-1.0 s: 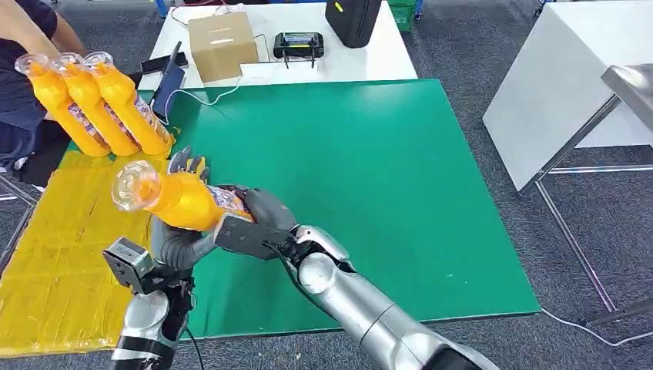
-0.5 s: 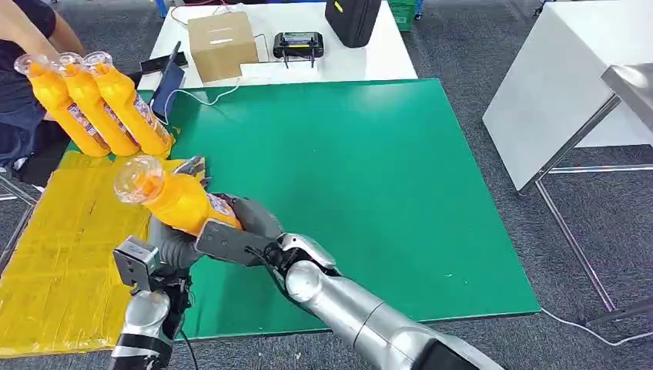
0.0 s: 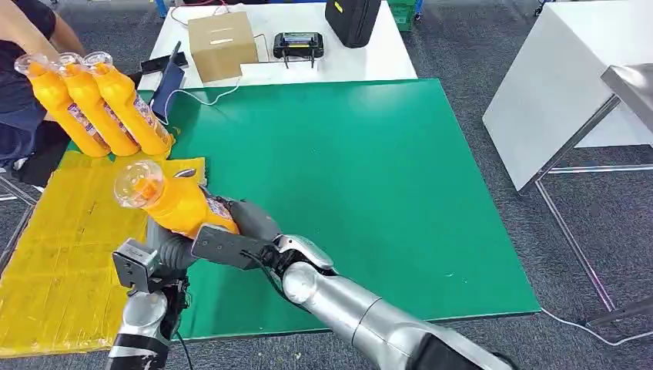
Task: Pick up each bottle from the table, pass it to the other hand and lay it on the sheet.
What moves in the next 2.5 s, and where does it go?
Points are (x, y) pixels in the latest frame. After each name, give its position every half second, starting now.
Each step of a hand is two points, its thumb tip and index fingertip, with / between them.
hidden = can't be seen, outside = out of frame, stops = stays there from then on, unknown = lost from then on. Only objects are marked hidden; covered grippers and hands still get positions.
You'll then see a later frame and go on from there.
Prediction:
orange juice bottle: (184, 205) (183, 210) (129, 226) (133, 245) (146, 227) (149, 232)
left robot hand: (211, 235)/(194, 171) (204, 235)/(186, 182) (160, 241)/(149, 189) (157, 260)/(162, 215) (181, 264)/(169, 210) (180, 259)/(161, 208)
right robot hand: (205, 235)/(204, 197) (219, 235)/(222, 187) (271, 216)/(265, 145) (287, 197)/(285, 126) stops

